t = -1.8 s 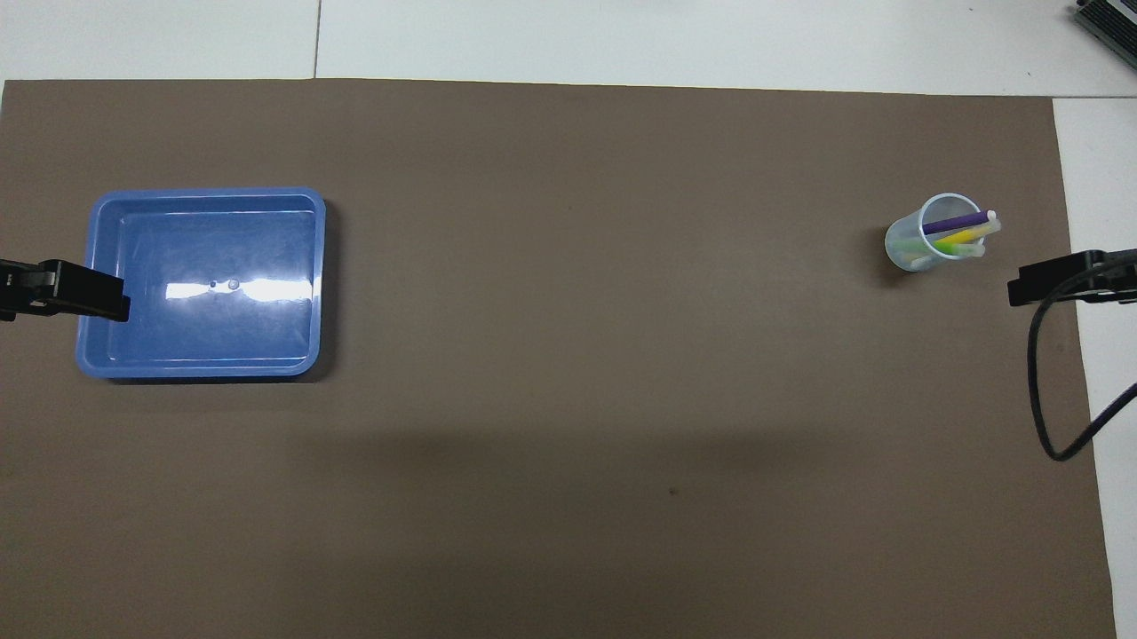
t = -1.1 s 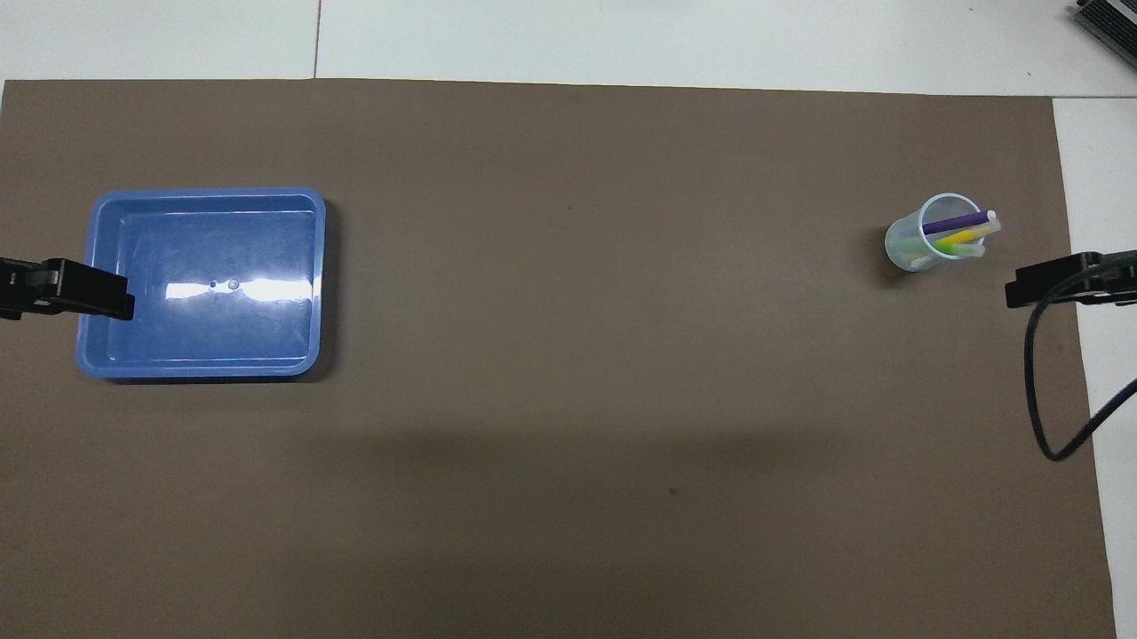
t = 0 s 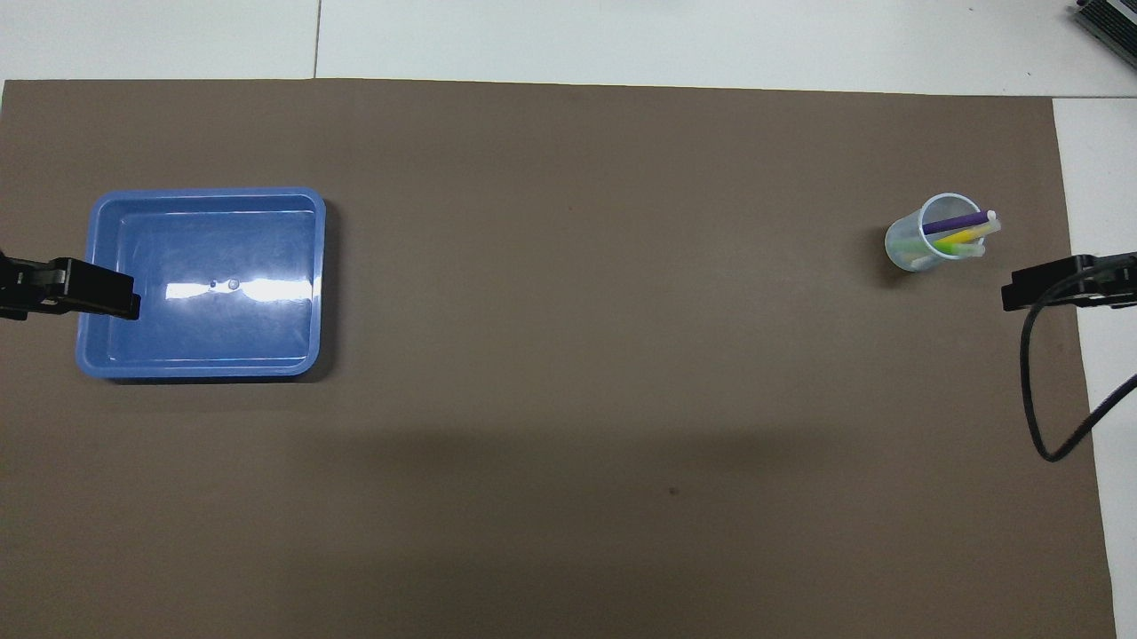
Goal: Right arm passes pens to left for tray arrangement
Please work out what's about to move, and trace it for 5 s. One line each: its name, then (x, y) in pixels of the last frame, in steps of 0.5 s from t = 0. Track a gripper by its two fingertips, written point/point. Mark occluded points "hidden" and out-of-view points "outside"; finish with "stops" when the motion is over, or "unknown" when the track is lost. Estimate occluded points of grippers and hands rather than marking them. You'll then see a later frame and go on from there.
robot's left gripper: (126, 306)/(20, 308) (127, 306)/(20, 308) (127, 306)/(21, 308) (127, 306)/(21, 308) (127, 306)/(21, 308) (127, 306)/(21, 308) (128, 306)/(22, 308) (128, 307)/(23, 309) (131, 306)/(25, 312) (138, 307)/(33, 316) (153, 302)/(50, 319)
robot's right gripper: (1111, 296)/(1010, 298) (1104, 290)/(1005, 292) (1107, 291)/(1008, 293) (1108, 292)/(1009, 293) (1115, 278)/(1018, 288) (1085, 240)/(1011, 271) (1052, 225)/(999, 266) (1032, 227)/(995, 262) (1017, 234)/(988, 262) (1004, 234)/(976, 261) (992, 236)/(968, 259)

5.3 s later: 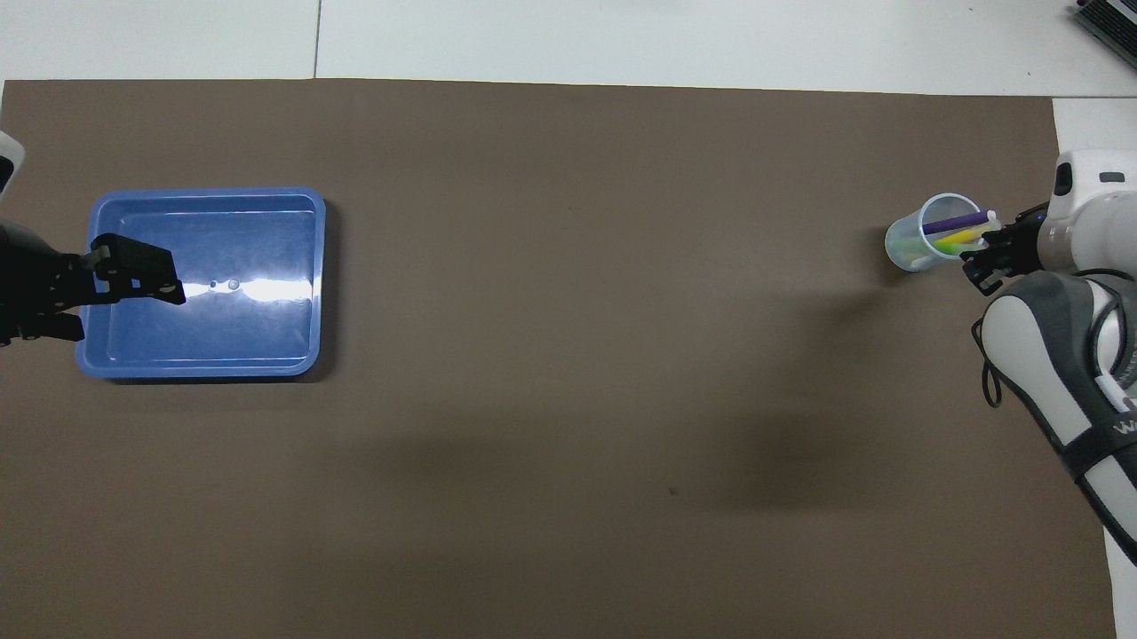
green pen: (943, 247) (943, 247) (943, 245) (944, 242) (954, 235) (942, 217) (868, 201) (740, 157) (636, 166) (580, 193) (554, 213)
robot's left gripper: (174, 292)/(79, 327) (200, 294)/(111, 341) (222, 307)/(139, 362) (241, 314)/(161, 369) (250, 313)/(172, 371) (275, 309)/(207, 377) (354, 292)/(307, 375) (453, 267)/(432, 361) (514, 202)/(519, 301) (520, 161)/(530, 254) (524, 141)/(533, 212)
robot's right gripper: (988, 239)/(967, 257) (984, 239)/(966, 255) (979, 242)/(965, 255) (978, 243)/(969, 251) (994, 237)/(985, 246) (1005, 228)/(994, 238) (927, 213)/(919, 220) (793, 175)/(785, 175) (681, 189)/(671, 184) (634, 214)/(624, 211) (604, 241)/(592, 239)

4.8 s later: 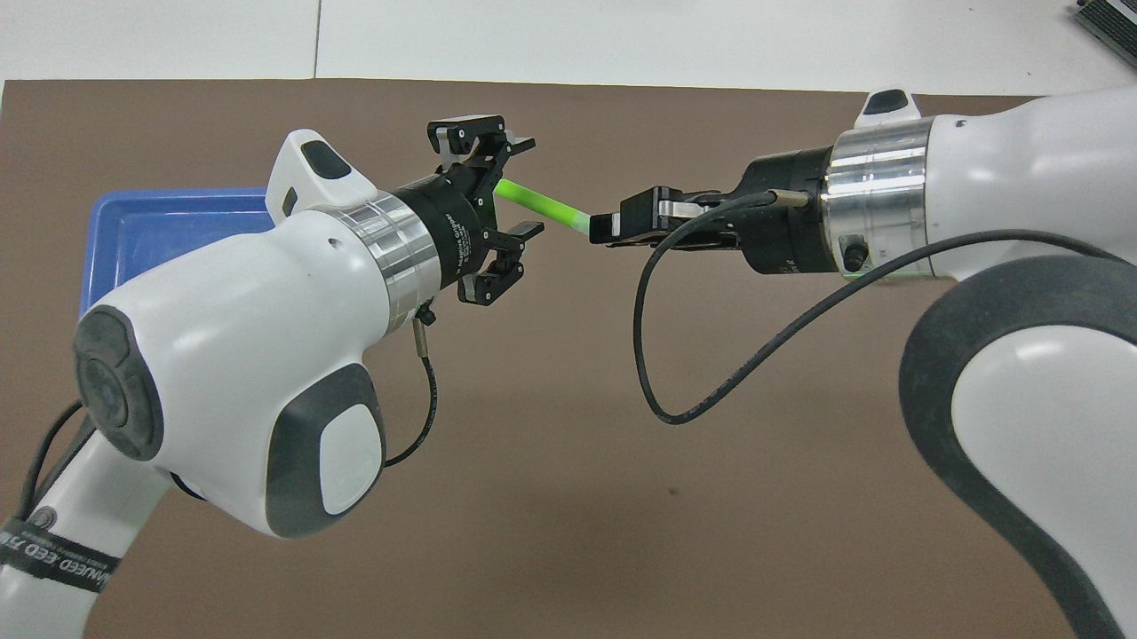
green pen: (554, 209) (554, 218) (554, 220) (553, 225) (554, 228) (553, 227) (504, 237) (407, 259) (278, 293) (179, 319) (92, 325)
robot's left gripper: (523, 139)/(533, 219) (525, 147)/(532, 206) (518, 175)/(518, 220) (521, 185)/(520, 221) (522, 199)/(521, 219) (520, 195)/(519, 215) (501, 212)/(498, 231) (391, 220)/(386, 237) (273, 247)/(263, 261) (193, 270)/(179, 279) (103, 272)/(87, 276)
robot's right gripper: (605, 234)/(594, 231) (605, 242)/(594, 240) (605, 243)/(594, 241) (604, 248)/(593, 246) (606, 246)/(594, 245) (629, 256)/(590, 251) (788, 263)/(720, 262) (999, 227)/(923, 256) (1002, 216)/(942, 249) (993, 203)/(949, 232) (1037, 200)/(992, 230)

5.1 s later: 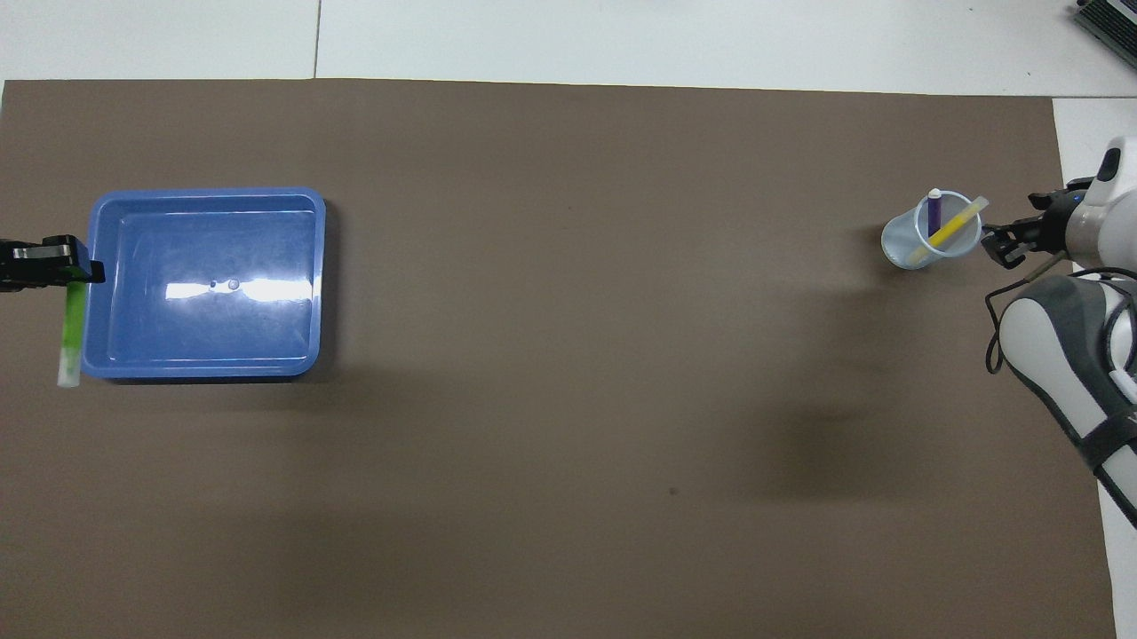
green pen: (75, 325) (66, 310) (88, 305) (101, 293) (125, 280) (141, 279) (153, 280) stops
robot's left gripper: (93, 270)/(76, 274) (73, 257)/(56, 259) (104, 267)/(90, 269) (113, 249)/(99, 250) (135, 242)/(122, 244) (150, 241)/(137, 243) (151, 240)/(133, 242) (162, 236)/(106, 242) (167, 226)/(103, 231) (154, 222)/(84, 228) (126, 244)/(50, 251)
robot's right gripper: (1035, 200)/(991, 229) (1019, 195)/(980, 221) (999, 190)/(963, 215) (994, 184)/(958, 208) (991, 187)/(958, 209) (985, 191)/(956, 210) (979, 193)/(961, 205) (963, 201)/(950, 209) (977, 196)/(956, 209) (941, 182)/(921, 195) (928, 178)/(910, 194)

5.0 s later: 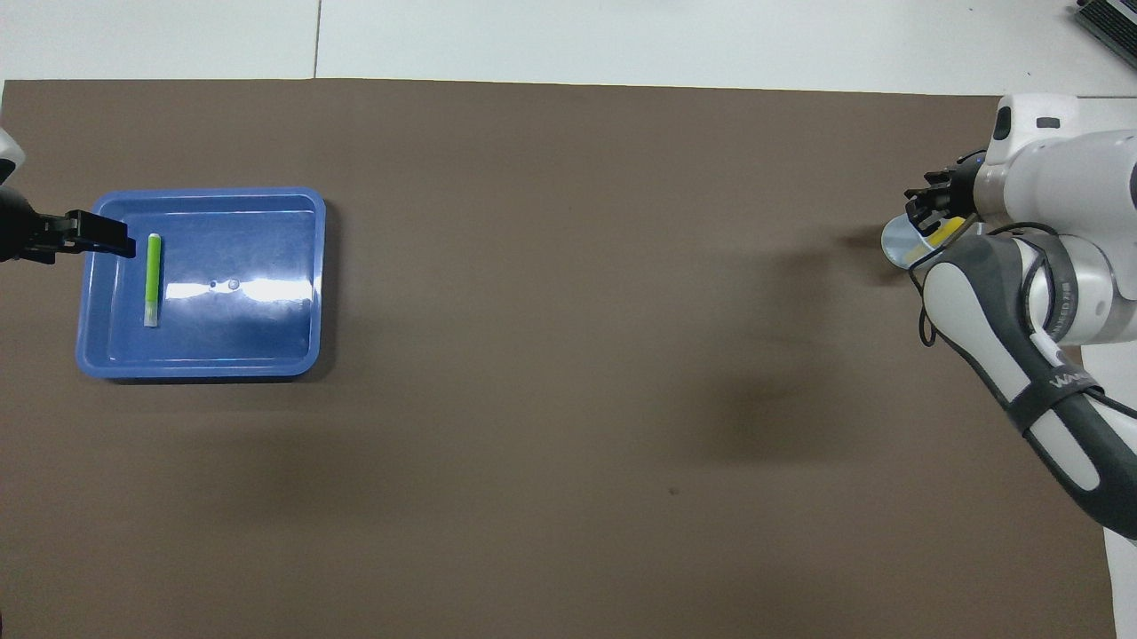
purple pen: hidden hidden hidden hidden (942, 209) (932, 199) (851, 170) (734, 147) (667, 107) (612, 82) (573, 101)
robot's left gripper: (124, 247)/(47, 253) (106, 282)/(23, 289) (105, 321)/(17, 332) (162, 323)/(73, 345) (236, 317)/(157, 357) (281, 290)/(219, 350) (347, 276)/(305, 351) (395, 244)/(377, 333) (454, 223)/(464, 318) (489, 187)/(528, 280) (516, 130)/(564, 225)
robot's right gripper: (929, 179)/(911, 195) (928, 194)/(911, 210) (933, 199)/(923, 208) (934, 198)/(924, 207) (952, 188)/(941, 198) (937, 165)/(925, 176) (866, 128)/(853, 139) (766, 100)/(751, 103) (708, 52)/(691, 53) (654, 33)/(636, 36) (615, 52)/(596, 55)

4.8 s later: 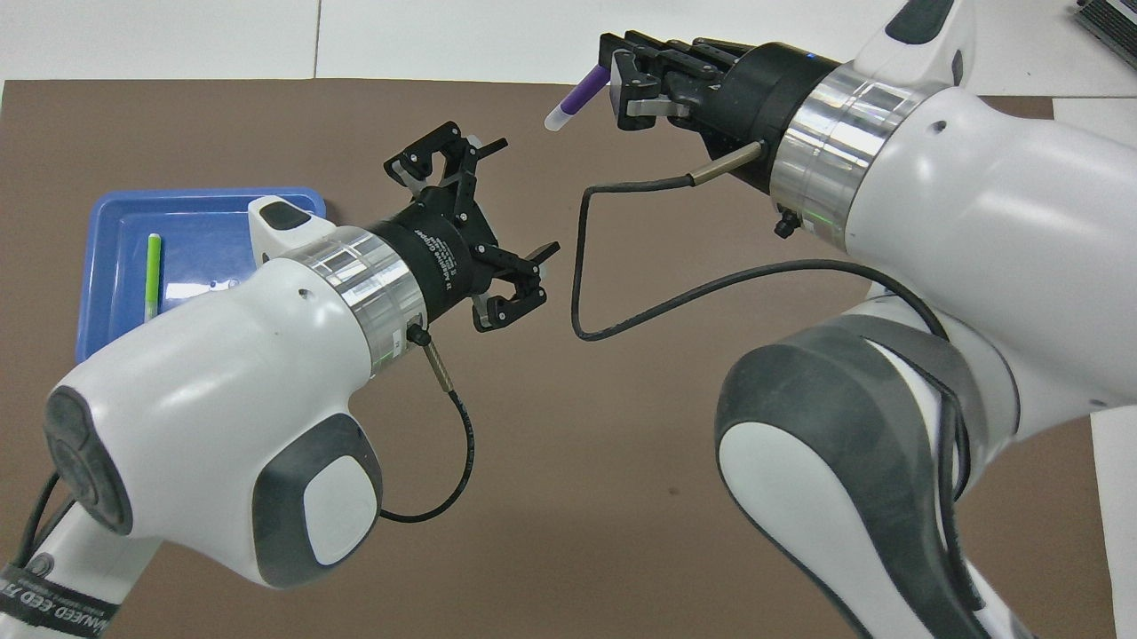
purple pen: (581, 94) (557, 113) (533, 133) (532, 150) (536, 172) (537, 176) (537, 176) (536, 177) (531, 183) stops
robot's left gripper: (499, 144)/(547, 239) (538, 115)/(583, 207) (537, 102)/(582, 188) (535, 109)/(574, 189) (483, 107)/(515, 181) (511, 144)/(536, 215) (521, 154)/(541, 214) (527, 161)/(544, 213) (524, 169)/(532, 191) (529, 173)/(535, 191) (532, 175)/(537, 193)
robot's right gripper: (624, 46)/(606, 50) (599, 62)/(581, 66) (567, 92)/(548, 97) (564, 114)/(546, 118) (573, 137)/(555, 142) (573, 138)/(555, 142) (573, 138)/(555, 142) (573, 139)/(556, 143) (572, 145)/(554, 149) (581, 146)/(548, 154) (659, 144)/(569, 163)

